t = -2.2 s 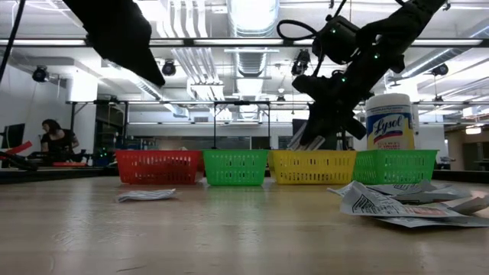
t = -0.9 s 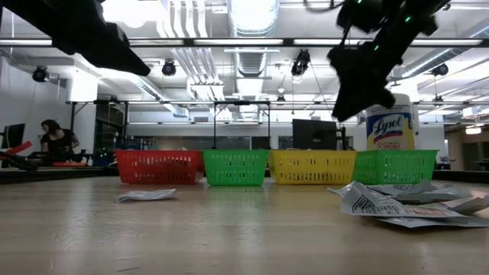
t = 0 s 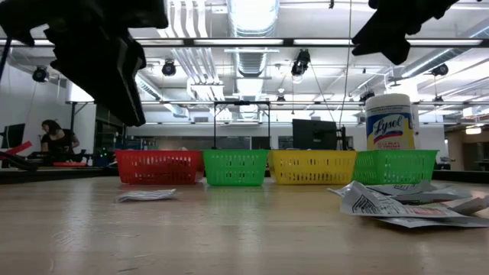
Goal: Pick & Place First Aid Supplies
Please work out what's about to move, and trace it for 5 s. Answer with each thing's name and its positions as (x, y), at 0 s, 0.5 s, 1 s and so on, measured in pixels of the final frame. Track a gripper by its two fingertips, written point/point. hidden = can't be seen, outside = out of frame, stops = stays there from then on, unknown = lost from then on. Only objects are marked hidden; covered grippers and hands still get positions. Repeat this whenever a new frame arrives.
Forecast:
white printed sachet: (147, 196) (147, 196) (147, 196) (147, 196) (150, 185) (155, 167) (169, 144) (217, 107) (265, 69) (263, 73) (263, 75)
robot's left gripper: (145, 120)/(139, 121) (158, 153)/(157, 152) (159, 169)/(159, 171) (156, 183)/(157, 186) (142, 211)/(142, 215) (146, 213)/(146, 213) (186, 135)/(186, 135) (251, 71)/(251, 71) (264, 62)/(264, 62) (260, 66)/(260, 66) (261, 66)/(261, 66)
robot's right gripper: (353, 45)/(353, 54) (356, 51)/(355, 58) (364, 62)/(363, 67) (360, 64)/(359, 67) (360, 63)/(359, 67) (359, 61)/(358, 64) (360, 65)/(359, 70) (342, 55)/(340, 61) (310, 58)/(309, 71) (284, 57)/(285, 76) (266, 65)/(270, 84)

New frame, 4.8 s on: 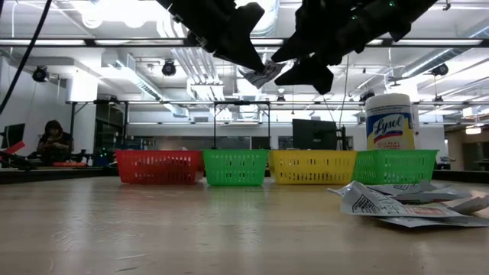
white printed sachet: (262, 74) (264, 76) (269, 77) (279, 94) (288, 112) (296, 125) hidden hidden hidden hidden hidden
robot's left gripper: (260, 67)/(260, 67) (261, 67)/(261, 67) (261, 66)/(261, 66) (257, 57)/(262, 58) (215, 64)/(222, 68) (192, 61)/(198, 66) (175, 61)/(180, 64) stops
robot's right gripper: (273, 62)/(276, 83) (266, 71)/(269, 85) (269, 78)/(270, 79) (275, 88)/(276, 88) (282, 104)/(282, 104) (298, 127)/(298, 127) (302, 150)/(302, 150) (300, 155)/(301, 156) (307, 151)/(315, 154) (327, 111)/(333, 115) (378, 79)/(377, 90)

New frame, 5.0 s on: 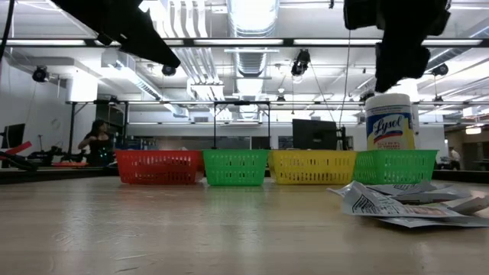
small grey-white packet: (399, 189) (399, 189) (399, 189) (398, 189) (391, 188) (382, 189) (374, 190) (363, 181) (341, 156) (298, 108) (260, 74)
robot's right gripper: (378, 79)/(377, 90) (388, 140)/(386, 145) (381, 170)/(381, 175) (381, 184)/(384, 187) (378, 203)/(381, 203) (370, 200)/(370, 200) (355, 188)/(355, 188) (336, 169)/(336, 169) (345, 162)/(345, 162) (282, 98)/(282, 98) (259, 68)/(259, 68)

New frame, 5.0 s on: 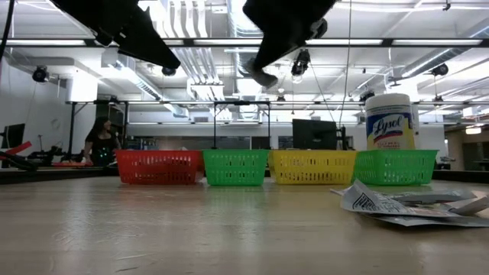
small grey-white packet: (260, 74) (248, 92) (237, 103) (235, 117) (240, 132) (243, 138) (245, 141) hidden hidden hidden hidden
robot's left gripper: (173, 63)/(178, 63) (167, 60)/(172, 62) (149, 64)/(152, 66) (148, 68)/(146, 66) stops
robot's right gripper: (259, 68)/(259, 68) (246, 83)/(246, 83) (238, 98)/(238, 98) (230, 112)/(231, 112) (242, 129)/(242, 129) (243, 135)/(243, 135) (244, 139)/(244, 139) (244, 141)/(244, 141) (244, 142)/(246, 143) (237, 125)/(242, 130) (304, 120)/(302, 128)

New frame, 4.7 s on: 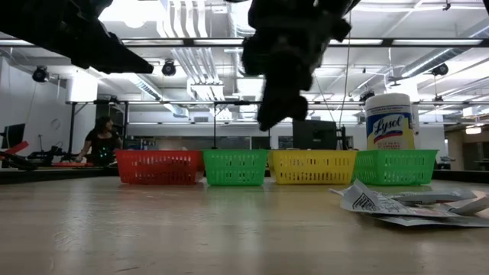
long white packet with black print: (432, 197) (432, 197) (432, 197) (432, 196) (430, 192) (432, 192) (420, 199) stops
robot's right gripper: (257, 120)/(259, 127) (342, 127)/(339, 134) (364, 140)/(357, 146) (383, 178)/(366, 179) (366, 181)/(346, 181) (369, 197)/(349, 196) (367, 195)/(351, 191) (363, 183)/(348, 180) (372, 171)/(361, 174) (354, 168)/(356, 173) (352, 173)/(359, 177)

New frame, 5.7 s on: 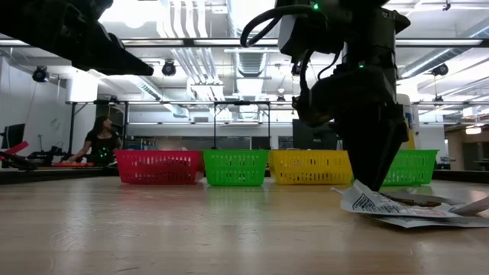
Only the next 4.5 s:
flat beige packet: (380, 196) (365, 162) (350, 128) (335, 93) (299, 16) hidden (244, 55) (235, 99) hidden hidden
robot's right gripper: (372, 213)/(377, 212) (366, 212)/(369, 211) (362, 195)/(362, 195) (321, 101)/(321, 102) outside outside (241, 41)/(241, 41) (226, 90)/(226, 90) (235, 142)/(235, 142) (242, 156)/(242, 156)

